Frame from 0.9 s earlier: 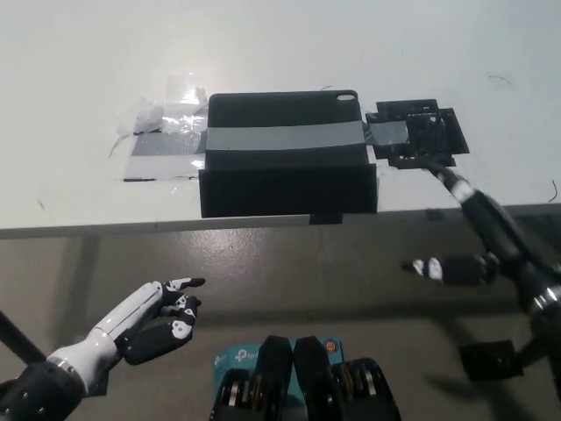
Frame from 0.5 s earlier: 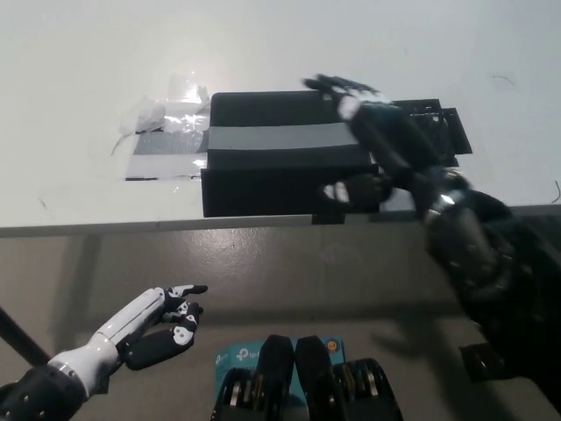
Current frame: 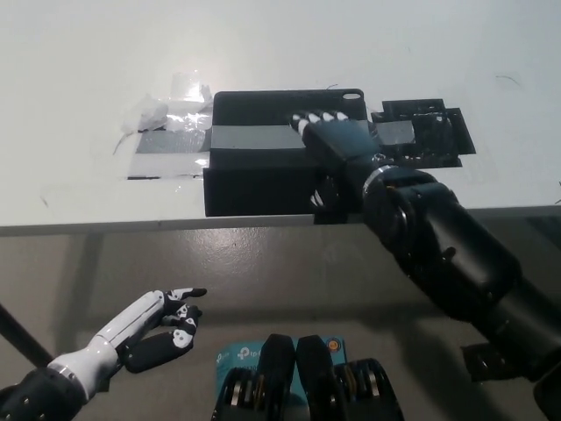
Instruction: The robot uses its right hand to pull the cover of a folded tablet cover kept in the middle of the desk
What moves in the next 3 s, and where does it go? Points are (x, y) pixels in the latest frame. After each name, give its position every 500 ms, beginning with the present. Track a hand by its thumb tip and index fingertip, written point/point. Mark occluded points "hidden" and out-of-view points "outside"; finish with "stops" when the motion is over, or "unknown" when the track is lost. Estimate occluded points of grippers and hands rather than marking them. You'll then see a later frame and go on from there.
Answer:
black tablet cover: (288, 154) (287, 155) (284, 155) (285, 156) (290, 163) (290, 167) (289, 170)
left robot hand: (200, 311)/(207, 291) (200, 308)/(207, 287) (199, 296)/(206, 275) (198, 280)/(205, 259) (198, 276)/(205, 255) (196, 279)/(203, 258) (195, 285)/(204, 264)
right robot hand: (310, 202)/(288, 118) (334, 225)/(303, 159) (321, 231)/(295, 166) (315, 239)/(300, 176) (316, 278)/(313, 209) (334, 319)/(333, 247) (422, 283)/(437, 208)

